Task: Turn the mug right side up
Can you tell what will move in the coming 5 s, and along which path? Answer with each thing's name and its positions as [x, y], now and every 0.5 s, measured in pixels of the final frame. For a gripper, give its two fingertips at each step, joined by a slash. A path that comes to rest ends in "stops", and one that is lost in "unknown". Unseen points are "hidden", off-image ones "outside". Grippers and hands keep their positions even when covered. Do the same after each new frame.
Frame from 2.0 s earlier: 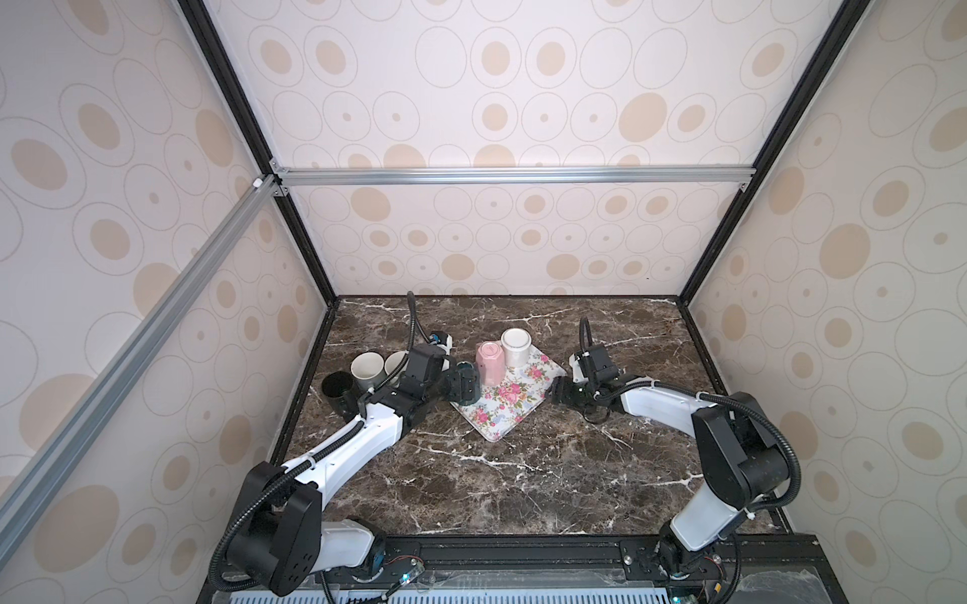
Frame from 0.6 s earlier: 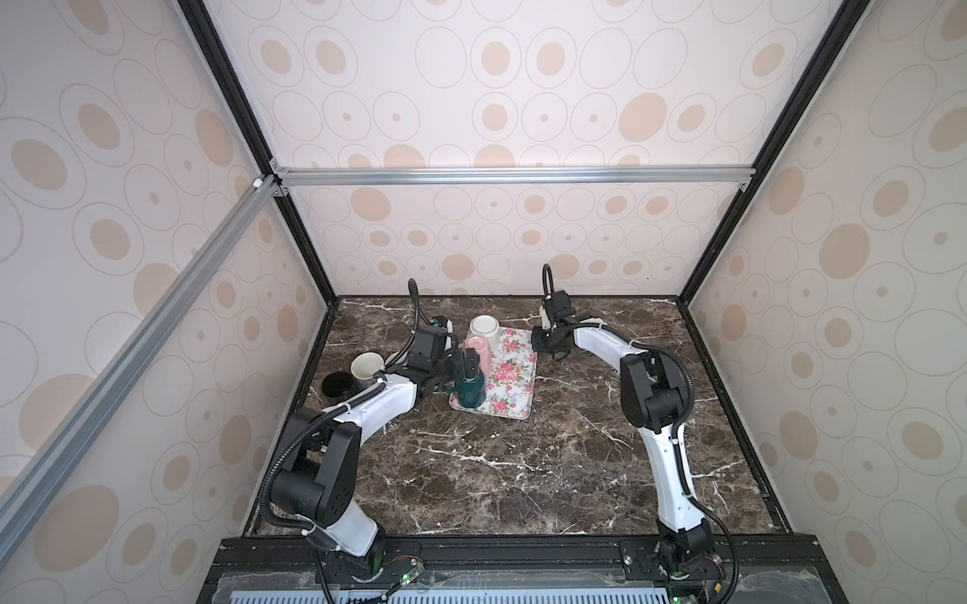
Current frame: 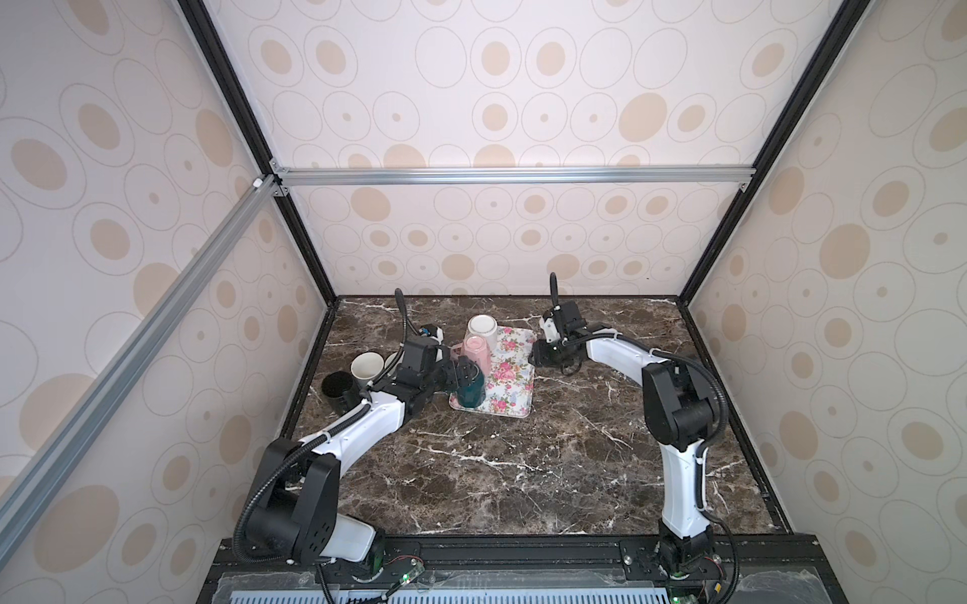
floral tray: [494, 370] [494, 370] [494, 370] [494, 370] [496, 370] [508, 377] [531, 390] [546, 398] stops
dark teal mug: [468, 385] [470, 385] [470, 385] [470, 385] [472, 387] [487, 394] [512, 411] [528, 422] [531, 424] [536, 422] [546, 419]
pink mug: [476, 356] [474, 356] [474, 356] [474, 356] [477, 357] [488, 364] [510, 380] [523, 390] [525, 391] [526, 391] hidden
white mug: [482, 334] [482, 334] [482, 334] [482, 334] [482, 334] [492, 339] [509, 353] [520, 361] stops
left gripper: [474, 382]/[471, 367] [467, 399]/[461, 385] [467, 400]/[461, 386] [467, 402]/[461, 387] [469, 402]/[463, 388] [472, 405]/[470, 391] [485, 404]/[483, 389] [497, 411]/[497, 397] [509, 431]/[511, 419] [519, 437]/[524, 427] [532, 434]/[537, 425]
right gripper: [529, 361]/[530, 353] [538, 394]/[539, 385] [532, 401]/[534, 393] [526, 406]/[527, 399] [522, 408]/[523, 401] [537, 416]/[538, 409] [568, 430]/[568, 422] [590, 436]/[590, 428] [600, 433]/[600, 423] [608, 437]/[608, 425] [611, 441]/[611, 429]

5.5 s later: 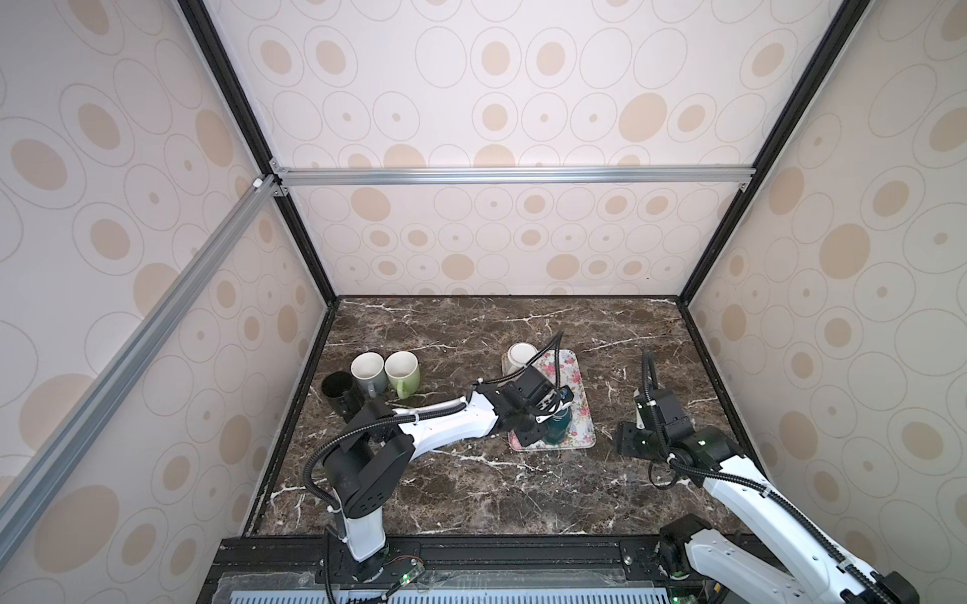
dark teal mug: [556, 417] [559, 417] [559, 415] [558, 413] [559, 412] [563, 405] [566, 389] [566, 370] [558, 357] [557, 346] [555, 340]
left gripper: [544, 432]/[550, 423] [547, 432]/[553, 423] [548, 432]/[553, 424] [547, 432]/[551, 425] [549, 432]/[552, 426] [552, 425]/[555, 420] [556, 413]/[558, 409] [560, 398]/[561, 394] [556, 384]/[554, 380] [557, 374]/[551, 369] [555, 369]/[547, 364]
right gripper: [613, 445]/[613, 432] [613, 445]/[613, 432] [612, 447]/[612, 433] [611, 448]/[611, 434] [606, 450]/[606, 436] [599, 451]/[600, 437] [591, 441]/[592, 430] [581, 421]/[583, 413] [573, 397]/[580, 387] [570, 379]/[579, 369] [561, 373]/[570, 364]

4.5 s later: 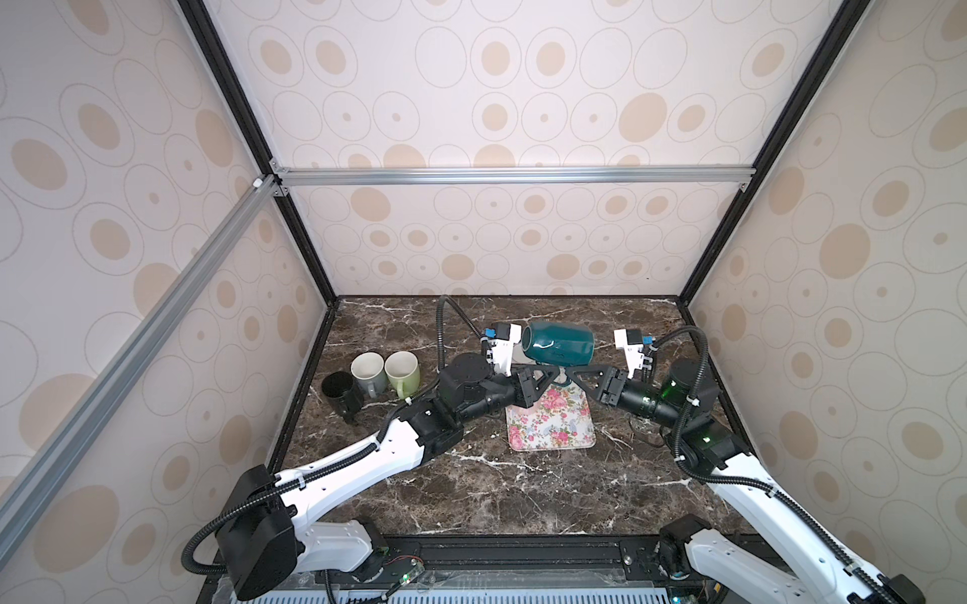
dark teal mug: [558, 346] [554, 340] [551, 337] [548, 335] [546, 345] [558, 359] [597, 350] [614, 357] [614, 365] stops
left gripper: [558, 373]/[551, 368] [554, 368]/[547, 364] [552, 366]/[544, 361] [550, 364]/[542, 359] [552, 374]/[544, 364] [538, 375]/[533, 364] [529, 374]/[524, 366] [512, 384]/[506, 377] [500, 390]/[493, 383] [506, 398]/[500, 391] [525, 412]/[521, 401]
right gripper: [570, 377]/[579, 368] [561, 373]/[570, 364] [556, 370]/[565, 361] [553, 367]/[561, 358] [554, 375]/[559, 369] [561, 384]/[564, 377] [590, 374]/[593, 368] [602, 375]/[605, 369] [598, 380]/[601, 374] [596, 382]/[601, 373] [598, 389]/[606, 377]

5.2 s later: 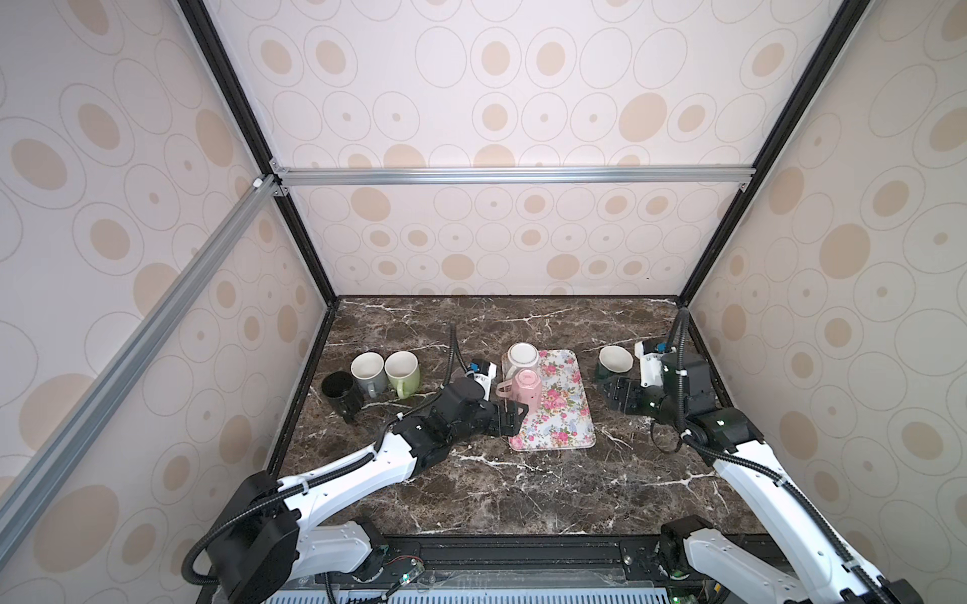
left gripper: [533, 418]/[530, 405] [548, 403]/[542, 390] [553, 395]/[547, 385] [556, 389]/[551, 380] [559, 383]/[554, 374] [557, 384]/[553, 374] [551, 391]/[548, 381] [547, 397]/[544, 386] [537, 396]/[534, 385] [520, 395]/[519, 381] [518, 390]/[520, 376]
right gripper: [600, 393]/[609, 379] [597, 422]/[605, 409] [597, 442]/[605, 430] [598, 451]/[607, 439] stops

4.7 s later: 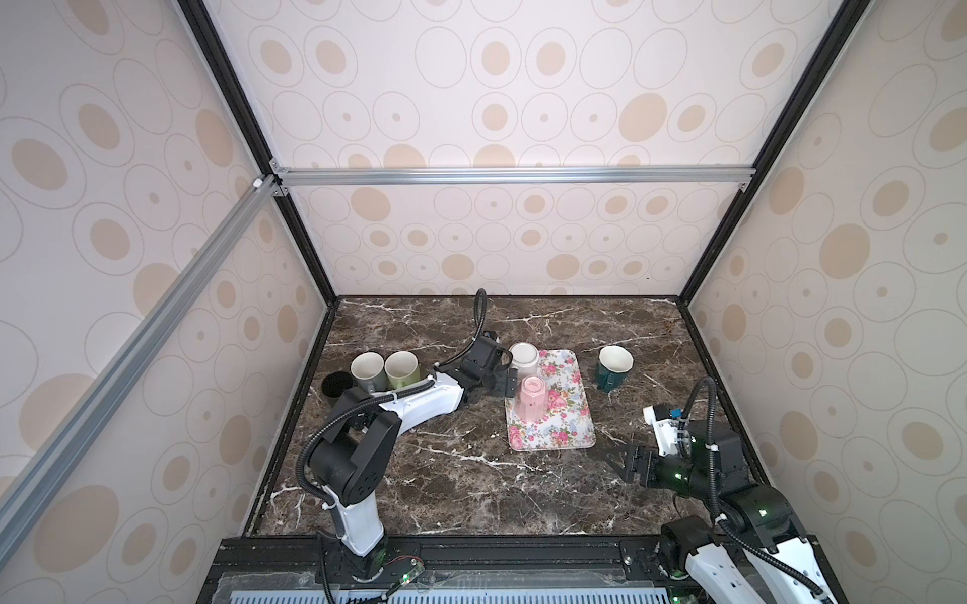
pink mug: [532, 399] [533, 399] [533, 399] [538, 400] [540, 400] [542, 401] [548, 406] [558, 415] stops
left gripper: [517, 393]/[517, 377] [519, 389]/[522, 375] [514, 392]/[519, 380] [514, 397]/[520, 386] [517, 394]/[524, 386] [520, 396]/[529, 387] [524, 407]/[533, 397] [535, 424]/[544, 414] [542, 429]/[550, 418] [547, 433]/[554, 422] [550, 437]/[557, 426]

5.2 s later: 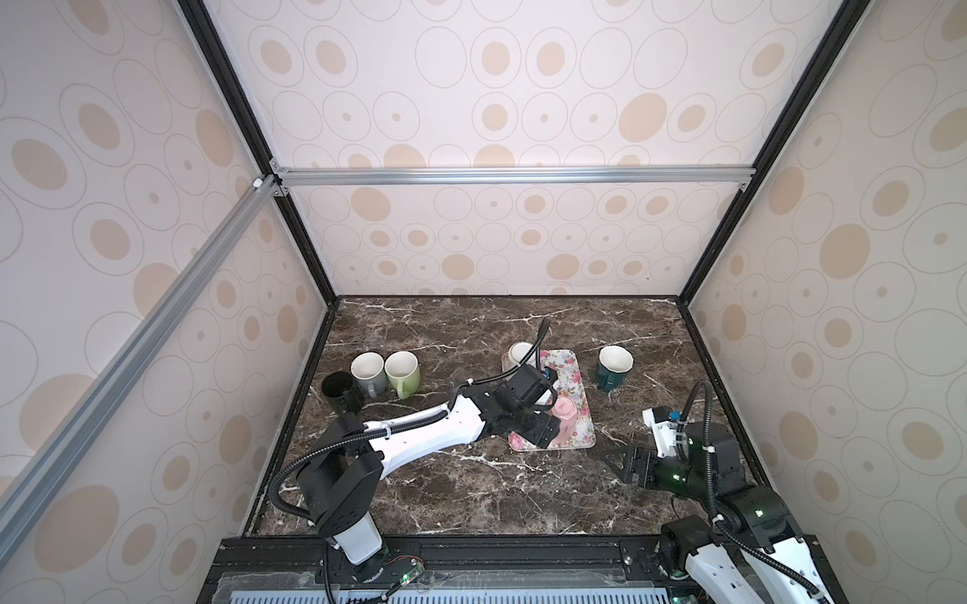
pink mug: [562, 418] [561, 417] [559, 415] [559, 415] [559, 414] hidden hidden hidden [545, 388] [538, 375] [538, 365]
left gripper: [551, 438]/[558, 427] [550, 438]/[556, 429] [550, 436]/[558, 427] [551, 438]/[559, 429] [554, 435]/[561, 427] [556, 432]/[562, 424] [556, 429]/[561, 423] [547, 429]/[551, 423] [536, 416]/[539, 410] [528, 403]/[530, 397] [532, 390]/[533, 386]
right gripper: [594, 459]/[603, 447] [594, 459]/[603, 447] [594, 459]/[603, 447] [594, 459]/[603, 447] [594, 459]/[603, 447] [594, 459]/[603, 447] [594, 459]/[603, 447] [591, 458]/[600, 445] [586, 442]/[594, 431] [582, 423]/[588, 413] [578, 408]/[586, 399]

